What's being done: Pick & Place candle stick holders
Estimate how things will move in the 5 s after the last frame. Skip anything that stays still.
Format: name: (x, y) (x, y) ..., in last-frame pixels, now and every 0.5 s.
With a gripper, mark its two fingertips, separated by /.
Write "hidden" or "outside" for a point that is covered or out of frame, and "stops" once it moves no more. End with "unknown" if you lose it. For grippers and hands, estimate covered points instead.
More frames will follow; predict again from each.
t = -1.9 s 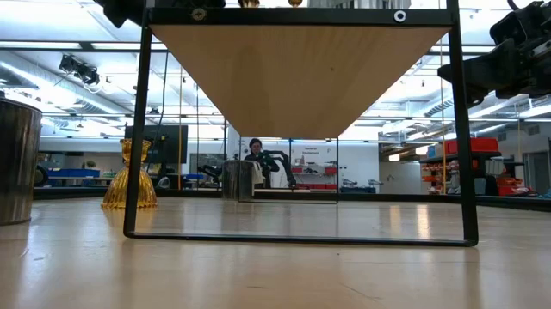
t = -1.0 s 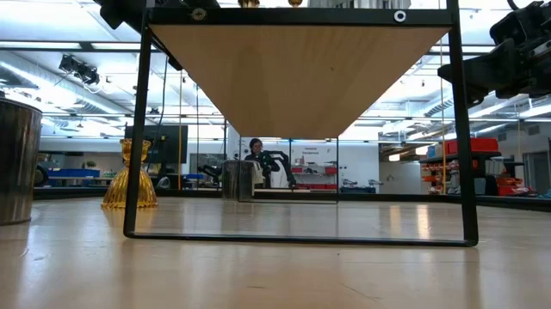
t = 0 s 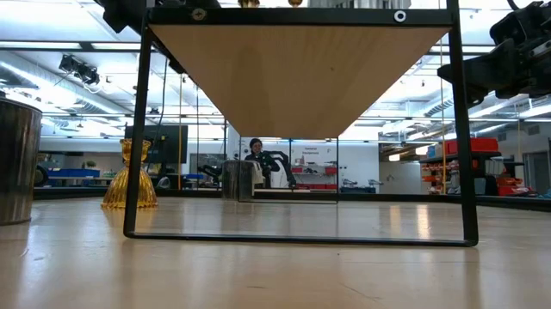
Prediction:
robot's left gripper: (241, 87)/(241, 87) (243, 91)/(242, 91) (249, 86)/(249, 86) (242, 84)/(242, 84) (229, 79)/(229, 78) (218, 82)/(218, 81) (204, 100)/(197, 94) (198, 109)/(191, 99) (202, 99)/(192, 89) (180, 97)/(168, 83) (164, 129)/(149, 118)

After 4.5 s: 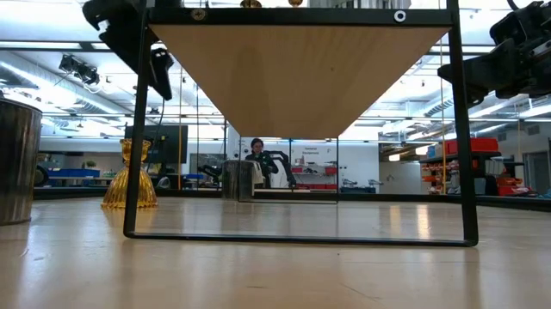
amber glass candle holder: (132, 175) (132, 175) (132, 175) (132, 175) (132, 175) (132, 175) (133, 175) (134, 175) (136, 173) (141, 164) (144, 156)
robot's left gripper: (180, 97)/(168, 83) (164, 129)/(149, 118) (165, 143)/(150, 133) (164, 146)/(147, 138) (167, 153)/(150, 147) (165, 153)/(152, 148) (164, 152)/(154, 148) (165, 152)/(155, 148) (166, 152)/(156, 148) (170, 142)/(160, 138) (172, 133)/(163, 129)

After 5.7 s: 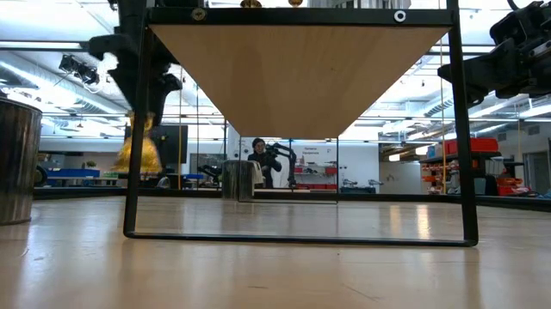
amber glass candle holder: (139, 145) (162, 125) (163, 138) (183, 125) (207, 106) (226, 91) hidden hidden hidden hidden hidden
robot's left gripper: (165, 126)/(155, 122) (185, 107)/(179, 103) (187, 121)/(181, 117) (187, 114)/(181, 110) (208, 90)/(205, 86) (241, 79)/(240, 74) (256, 83)/(256, 79) (262, 89)/(262, 86) (265, 88)/(265, 85) stops

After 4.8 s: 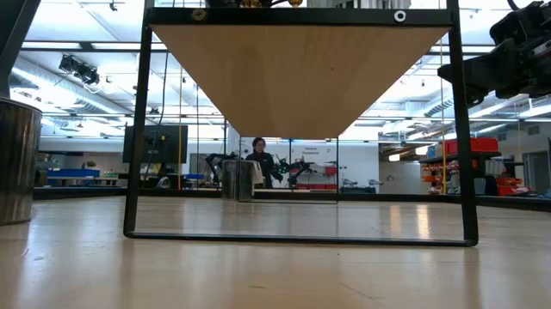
robot's left gripper: (267, 88)/(267, 85) (267, 89)/(267, 85) (262, 84)/(263, 80) (266, 79)/(267, 73) (261, 61)/(263, 54) (243, 73)/(244, 69) (239, 90)/(239, 89) (230, 105)/(230, 105) (233, 109)/(233, 109) (243, 110)/(243, 110) (247, 109)/(247, 108)

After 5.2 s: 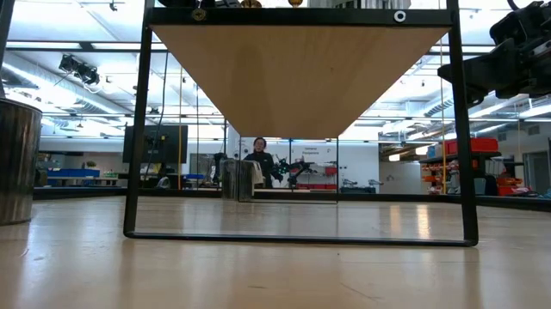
robot's left gripper: (248, 109)/(248, 108) (241, 109)/(241, 108) (246, 95)/(246, 95) (260, 86)/(260, 86) (263, 94)/(263, 94) (257, 92)/(257, 91) (231, 93)/(231, 92) (220, 76)/(220, 75) (205, 64)/(205, 63) (179, 83)/(178, 82) (171, 70)/(165, 67)

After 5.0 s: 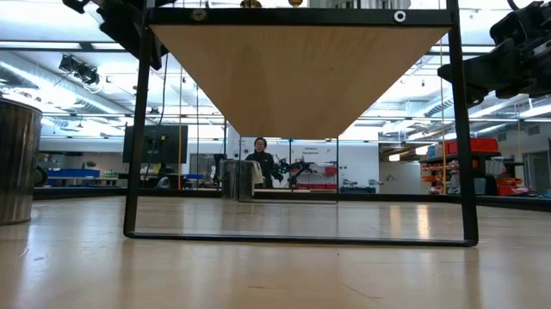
robot's left gripper: (171, 70)/(165, 67) (172, 61)/(143, 48) (160, 47)/(116, 28) (138, 36)/(86, 1) (104, 21)/outside outside (56, 7)/outside (68, 52)/outside (73, 86)/outside (64, 113)/outside (56, 113)/outside

